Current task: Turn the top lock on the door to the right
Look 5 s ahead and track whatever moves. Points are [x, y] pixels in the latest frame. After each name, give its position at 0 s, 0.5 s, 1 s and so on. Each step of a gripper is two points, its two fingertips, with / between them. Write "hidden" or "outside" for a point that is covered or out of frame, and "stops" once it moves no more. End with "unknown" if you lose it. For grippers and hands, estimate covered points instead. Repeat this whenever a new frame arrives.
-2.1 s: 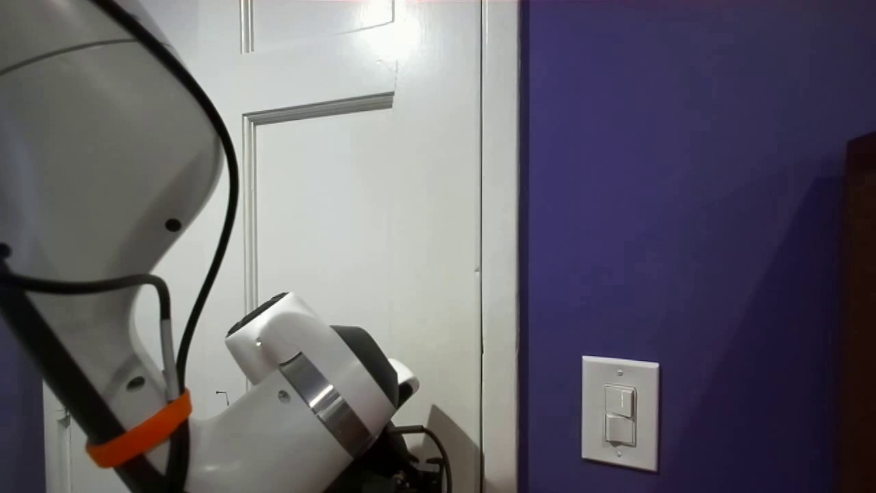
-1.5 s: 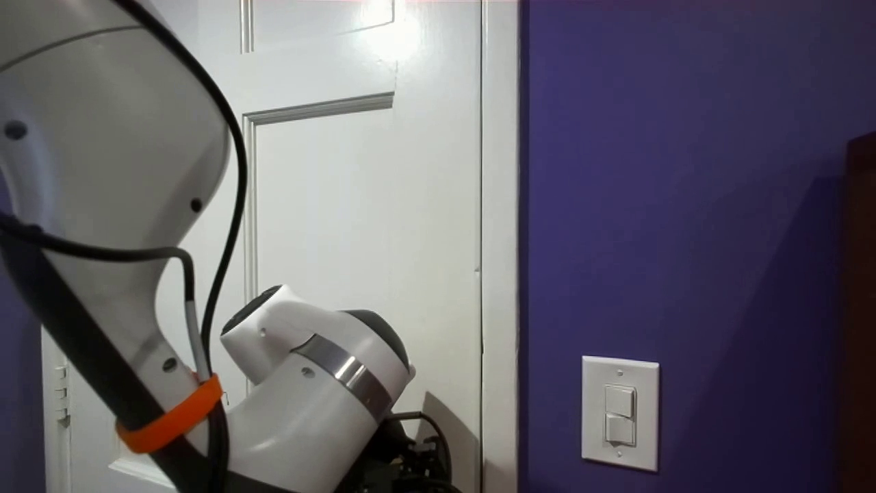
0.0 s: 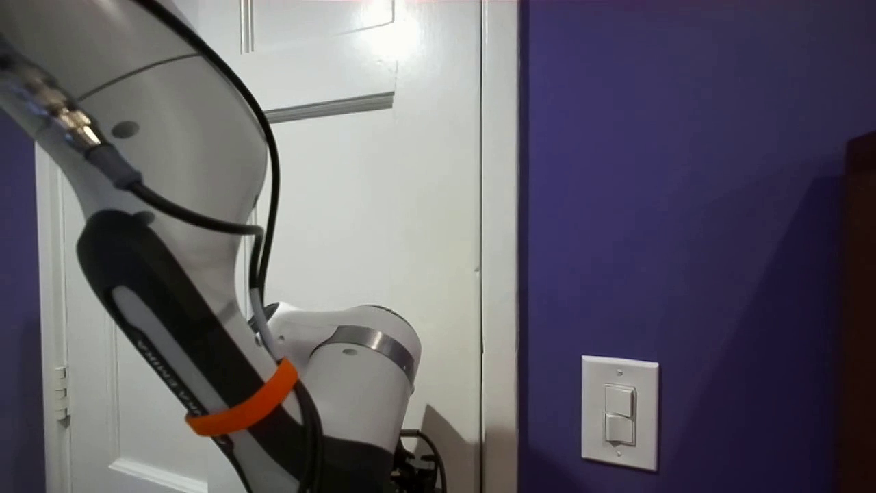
gripper: outside outside outside outside outside outside outside outside outside outside/[405, 485] outside

